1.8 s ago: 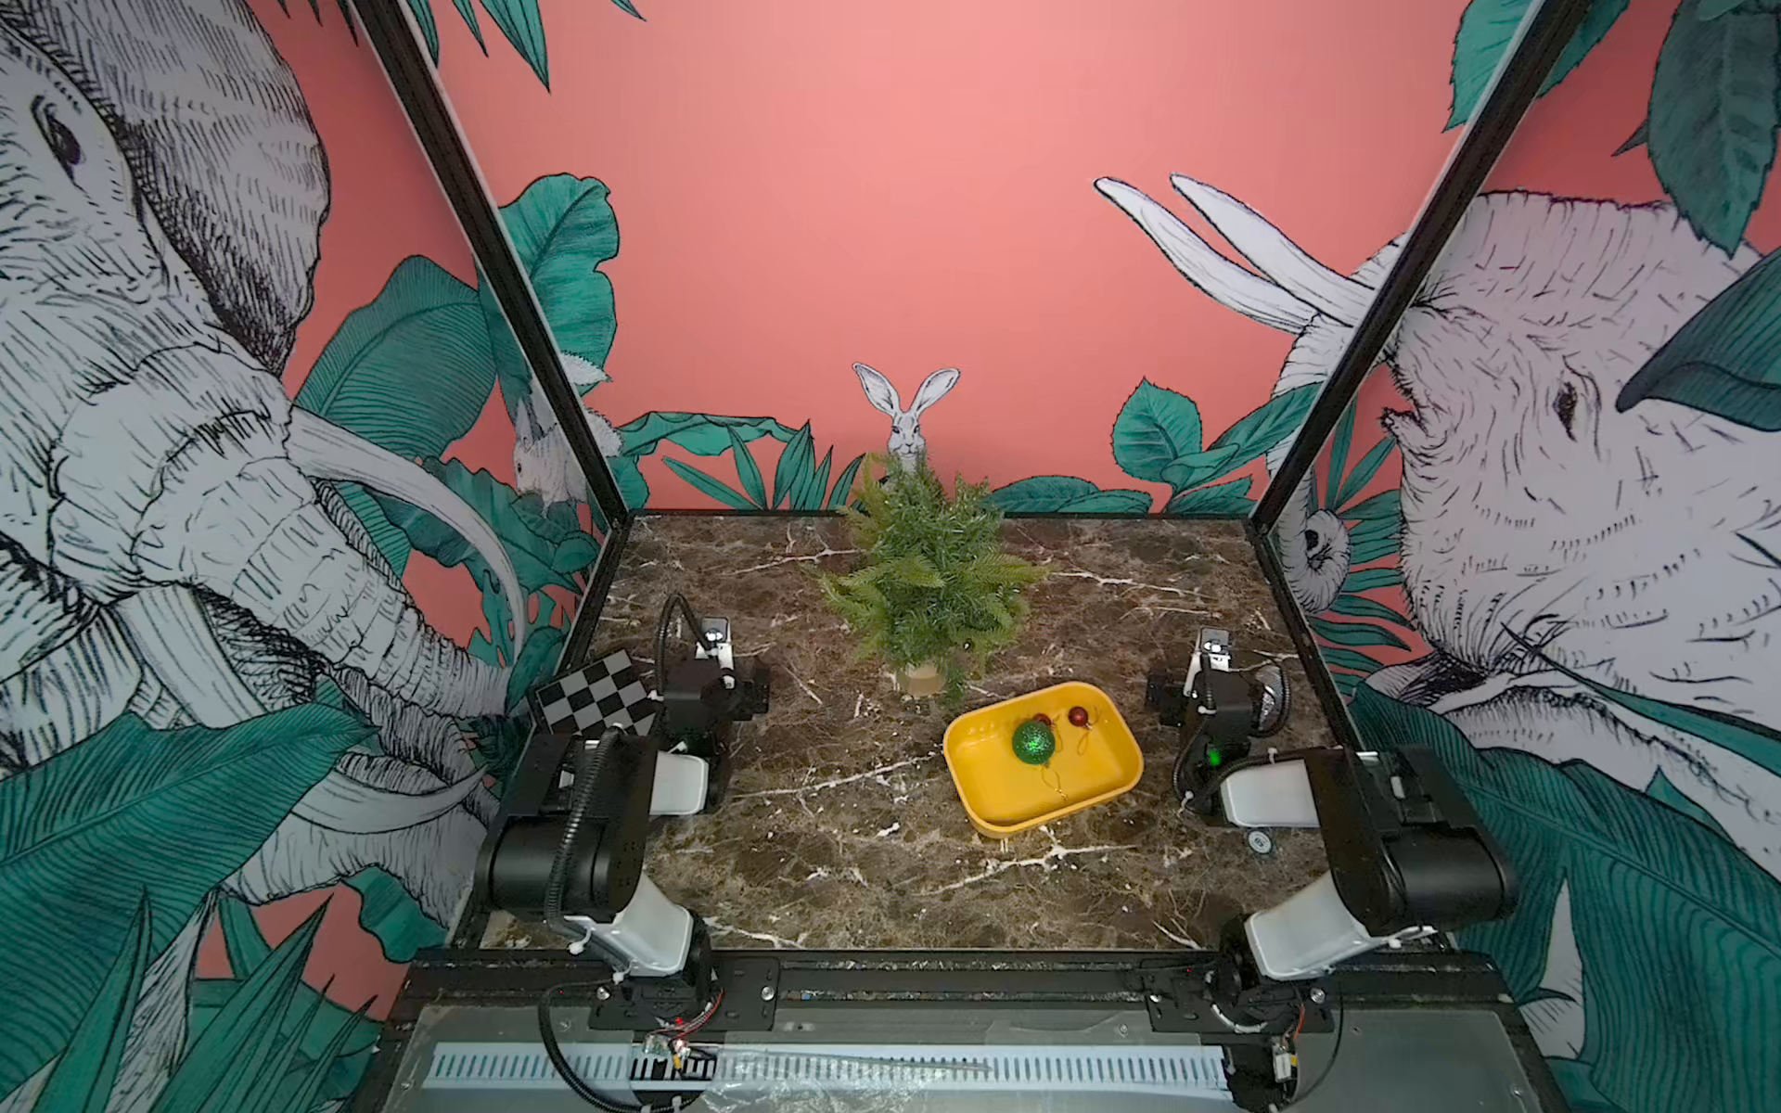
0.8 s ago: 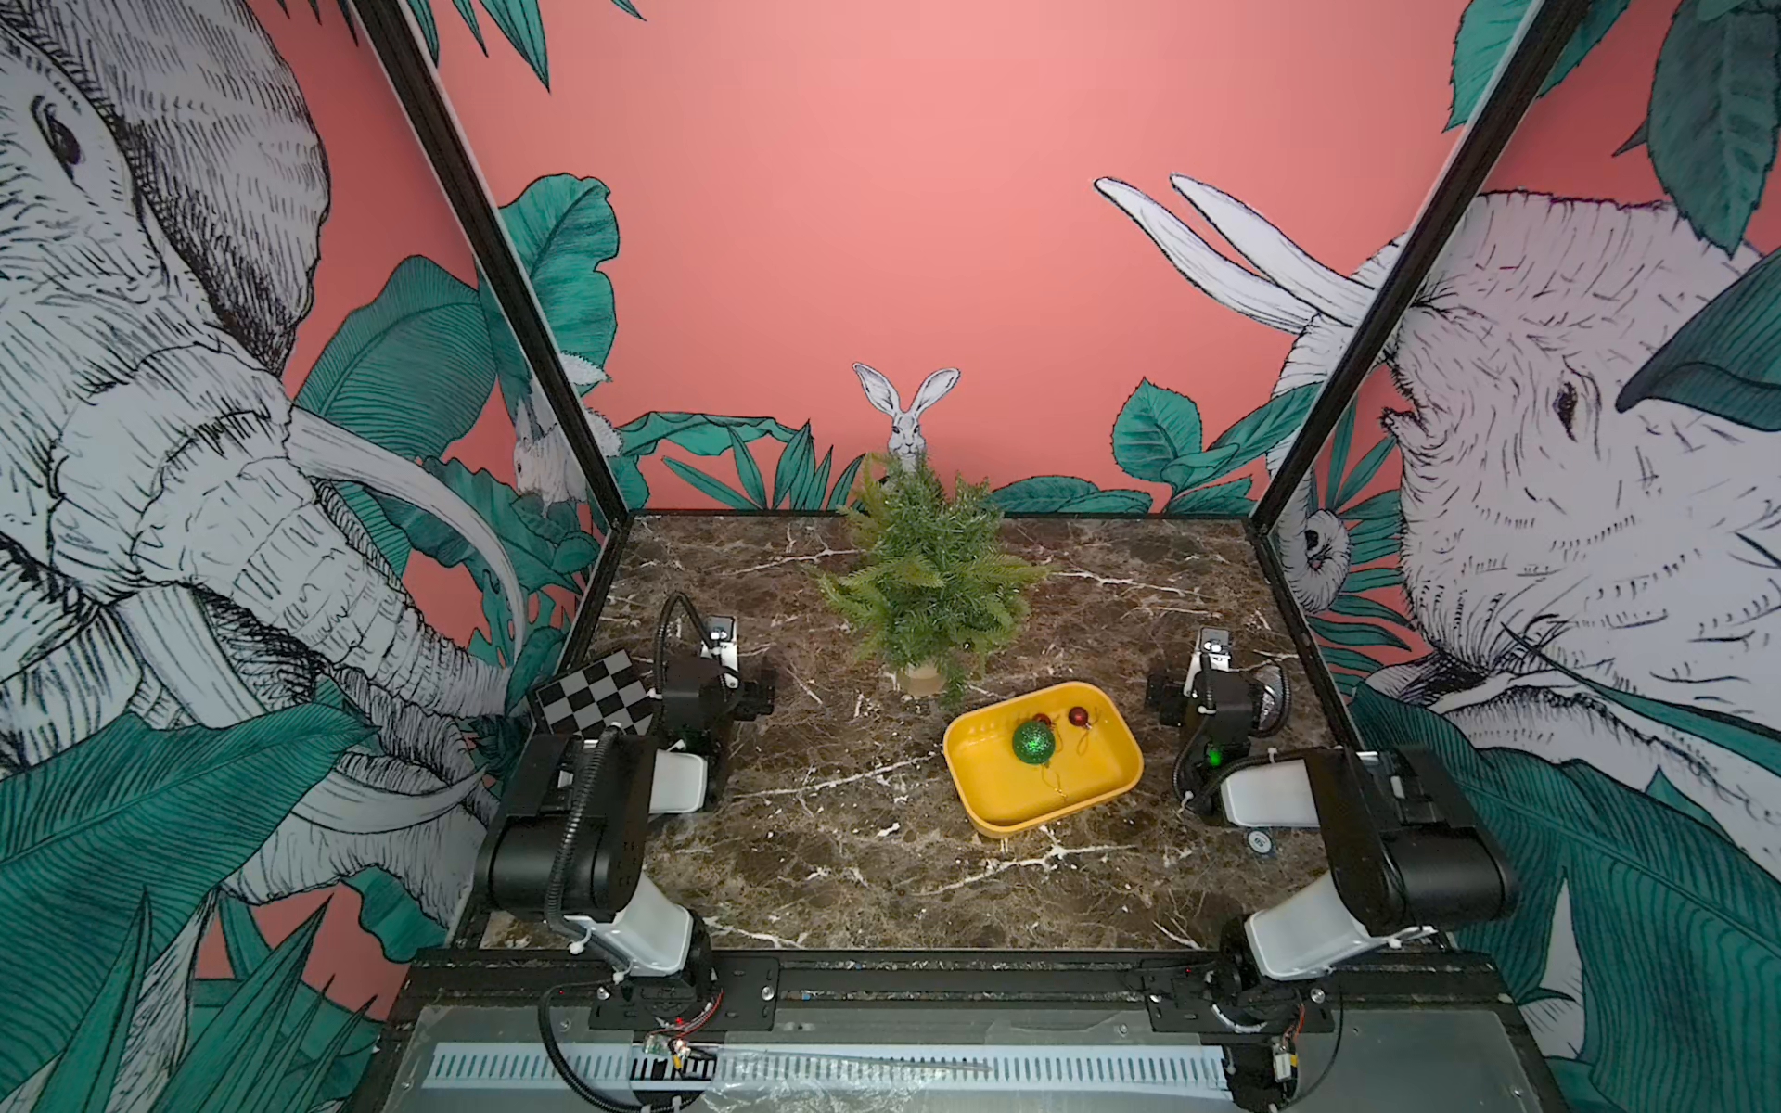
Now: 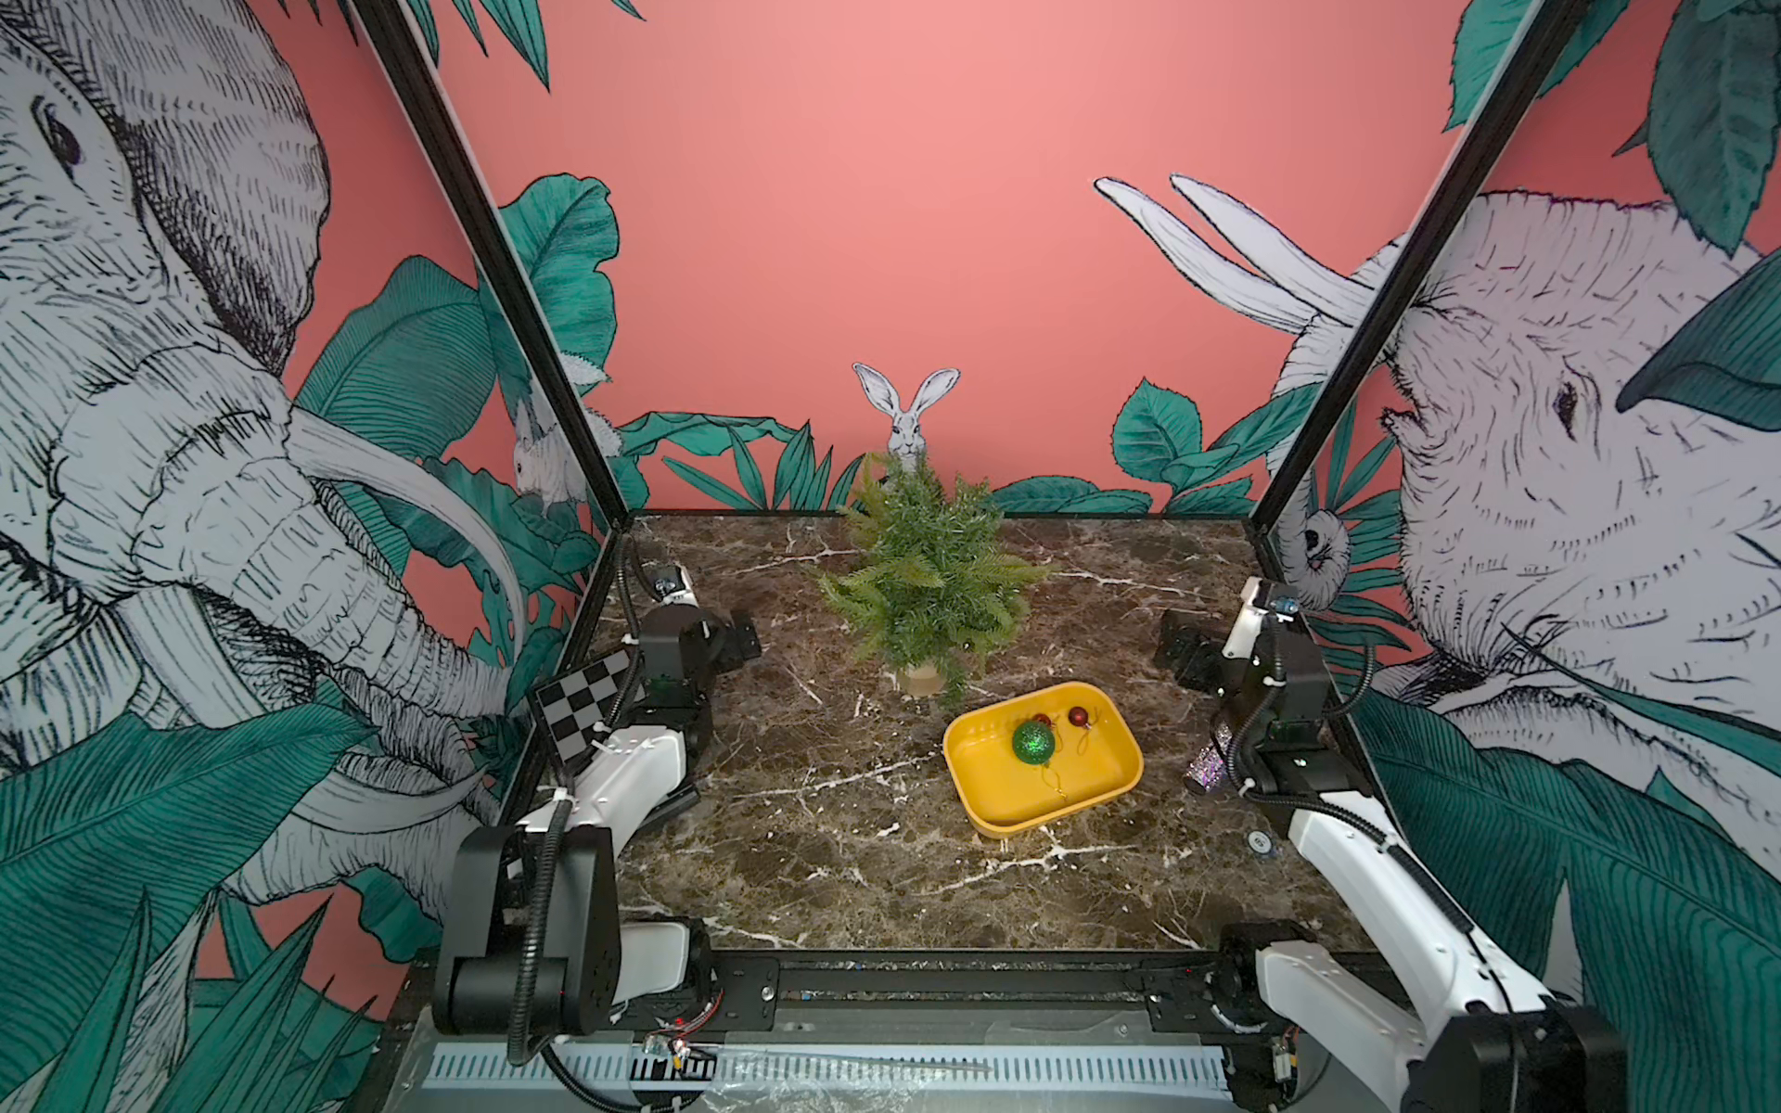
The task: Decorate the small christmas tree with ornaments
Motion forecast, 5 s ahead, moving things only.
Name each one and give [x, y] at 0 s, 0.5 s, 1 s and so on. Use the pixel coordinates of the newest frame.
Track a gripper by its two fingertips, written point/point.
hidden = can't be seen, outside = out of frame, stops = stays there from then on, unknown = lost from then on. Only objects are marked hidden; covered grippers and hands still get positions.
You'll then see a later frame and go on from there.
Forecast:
green glitter ball ornament: [1032, 740] [1032, 740] [1032, 740] hidden hidden hidden hidden [1013, 601] [1001, 528] [983, 461] [973, 441]
robot's left gripper: [674, 626]/[739, 609] [768, 676]/[814, 665] [805, 748]/[850, 740] [807, 750]/[852, 741] [810, 749]/[853, 742] [830, 685]/[867, 689] [871, 647]/[898, 659] [893, 613]/[915, 631] [904, 534]/[928, 553] [912, 472]/[932, 486] [935, 469]/[951, 481]
robot's right gripper: [1166, 614]/[1236, 632] [1071, 695]/[1122, 698] [1018, 732]/[1074, 727] [1008, 746]/[1061, 741] [1015, 736]/[1055, 732] [1014, 709]/[1052, 705] [1006, 654]/[1041, 647] [985, 608]/[1017, 598] [976, 524]/[1009, 518] [959, 452]/[989, 453] [949, 432]/[974, 438]

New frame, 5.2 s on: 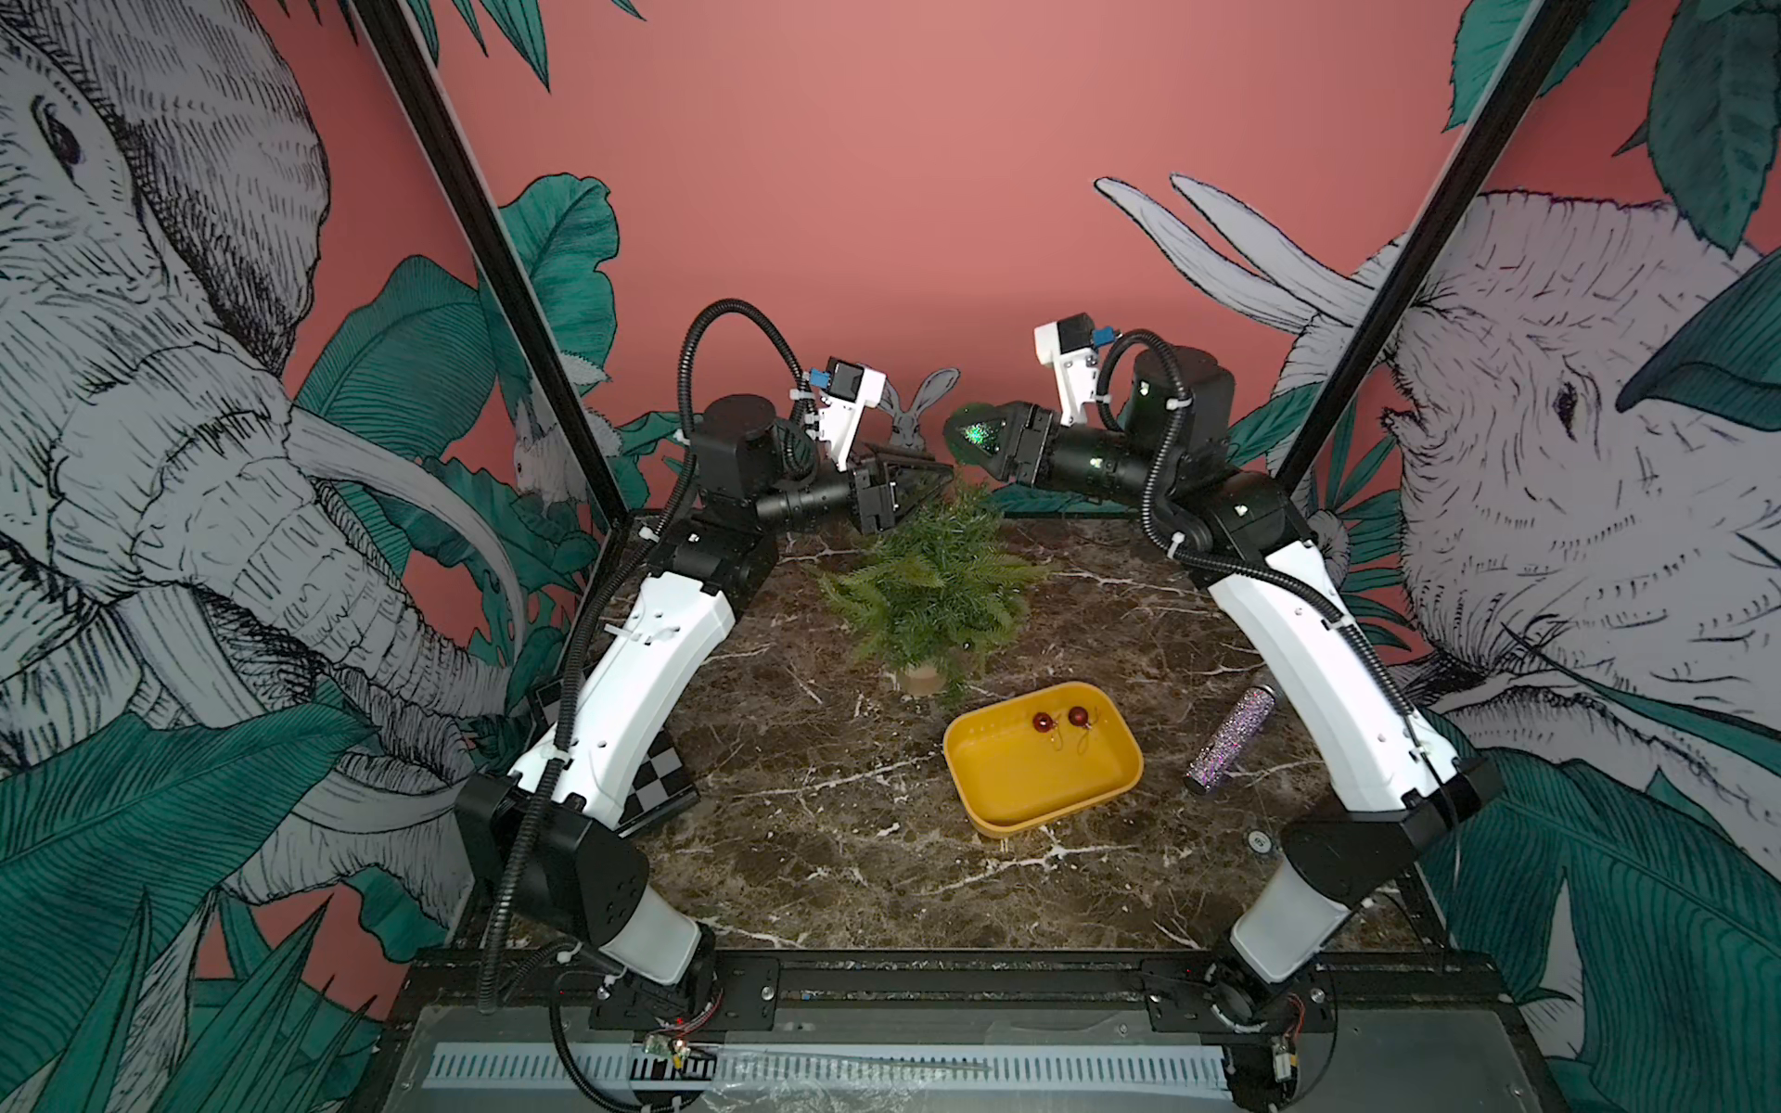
robot's left gripper: [938, 463]/[954, 475] [960, 473]/[965, 477] [962, 475]/[963, 475] [971, 480]/[974, 483] [964, 489]/[964, 489] [960, 467]/[960, 467] stops

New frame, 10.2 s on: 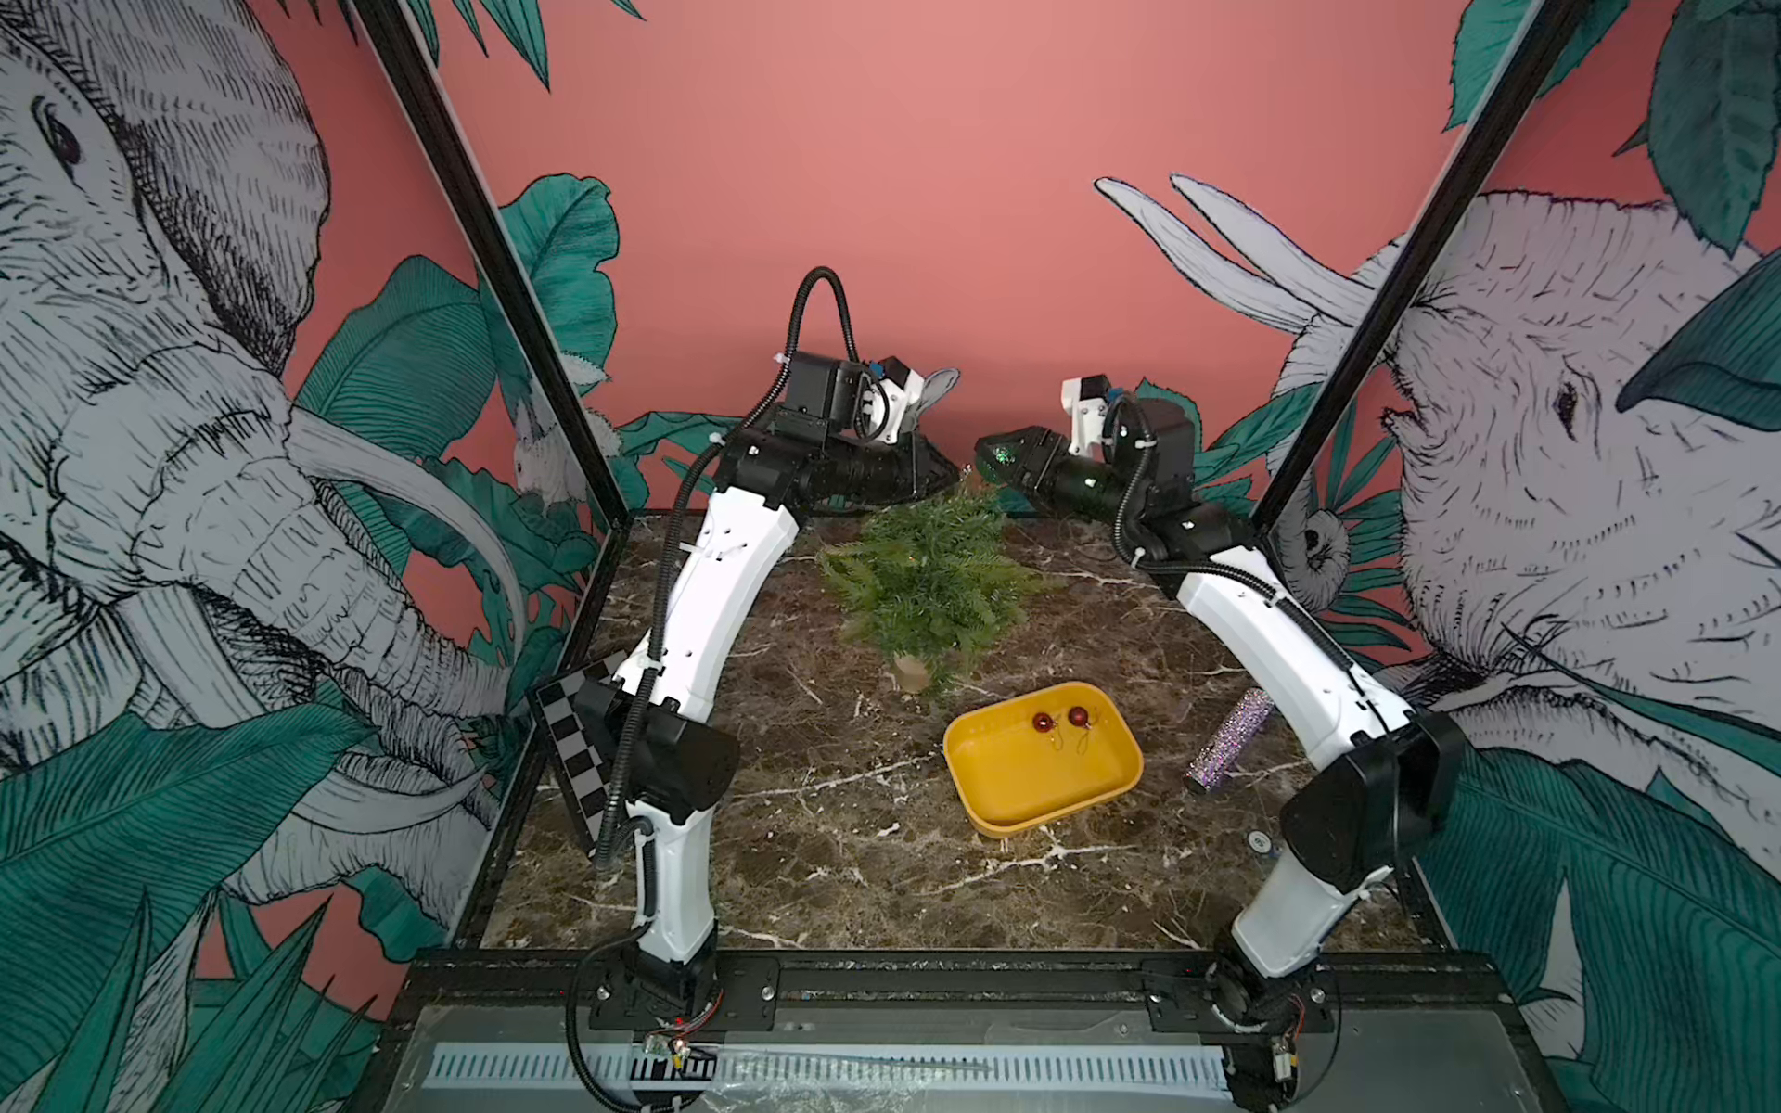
green glitter ball ornament: [999, 456] [1004, 479] [1007, 504] [1010, 529] stops
robot's left gripper: [949, 476]/[959, 474] [943, 475]/[962, 471] [932, 467]/[968, 462] [919, 465]/[960, 472] [874, 616]/[911, 641] [859, 686]/[897, 702] stops
robot's right gripper: [979, 445]/[999, 464] [986, 446]/[1011, 471] [1013, 447]/[1038, 471] [1056, 506]/[1089, 526] [1073, 657]/[1105, 667] [1034, 704]/[1065, 707] [1026, 715]/[1053, 716] stops

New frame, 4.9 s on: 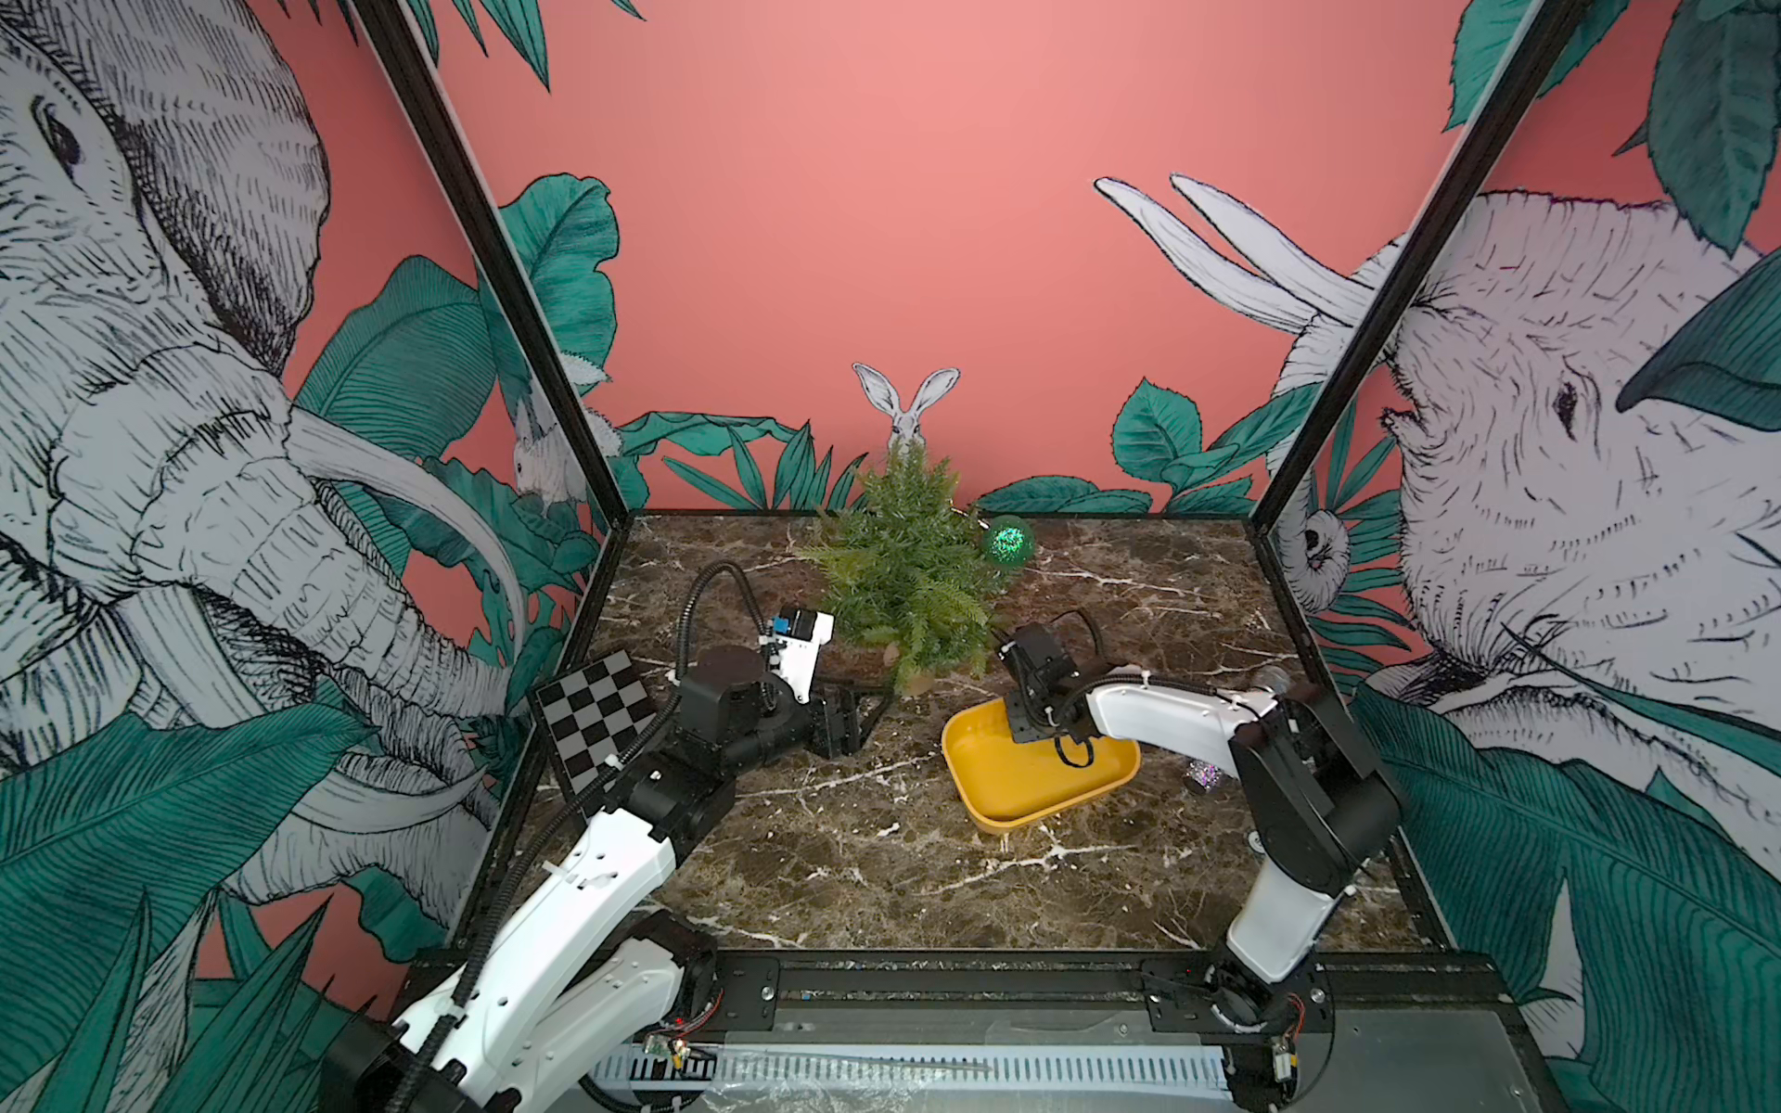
robot's left gripper: [857, 684]/[893, 696] [858, 685]/[894, 696] [859, 681]/[895, 692] [858, 681]/[895, 692] [859, 670]/[895, 682] [867, 636]/[893, 649] [908, 633]/[926, 649] [951, 644]/[972, 665] [957, 633]/[966, 641] stops
robot's right gripper: [1023, 717]/[1047, 712] [1028, 716]/[1052, 711] [1026, 724]/[1050, 718] [1030, 717]/[1047, 713] [1041, 708]/[1058, 705] [1041, 663]/[1057, 658] [998, 618]/[1011, 615] [974, 611]/[985, 610] stops

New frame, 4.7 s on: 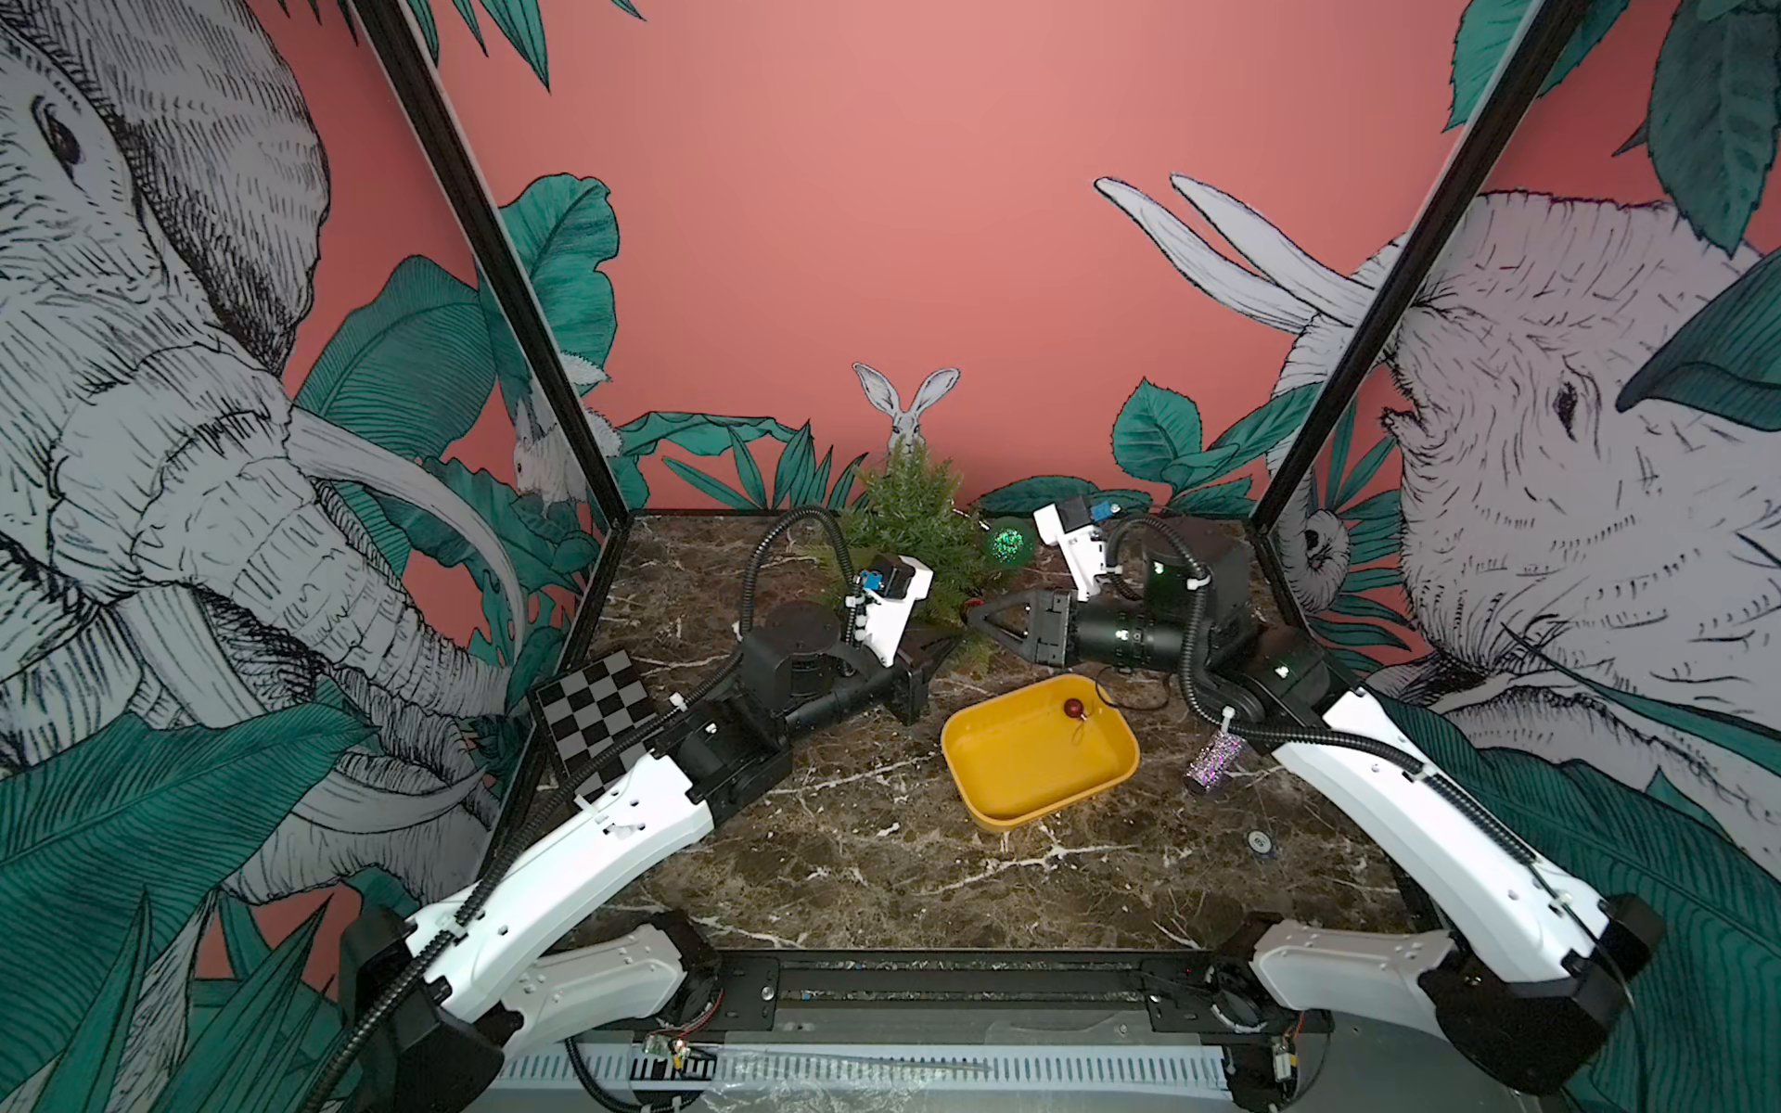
small red ball ornament: [980, 615] [974, 609] [971, 605] [968, 604] [964, 621] [960, 637] stops
robot's left gripper: [962, 636]/[962, 636] [950, 630]/[950, 630] [945, 629]/[945, 629] [941, 626]/[941, 626] [932, 621]/[944, 628] [919, 620]/[940, 632] [888, 658]/[920, 681] [875, 694]/[907, 717] stops
robot's right gripper: [969, 618]/[980, 617] [963, 614]/[975, 614] [957, 607]/[970, 607] [968, 608]/[981, 608] [968, 635]/[987, 636] [995, 646]/[1022, 647] [1051, 681]/[1084, 683] [1053, 719]/[1087, 715] [1052, 718]/[1088, 710] [1047, 715]/[1082, 705] [1044, 715]/[1073, 707]

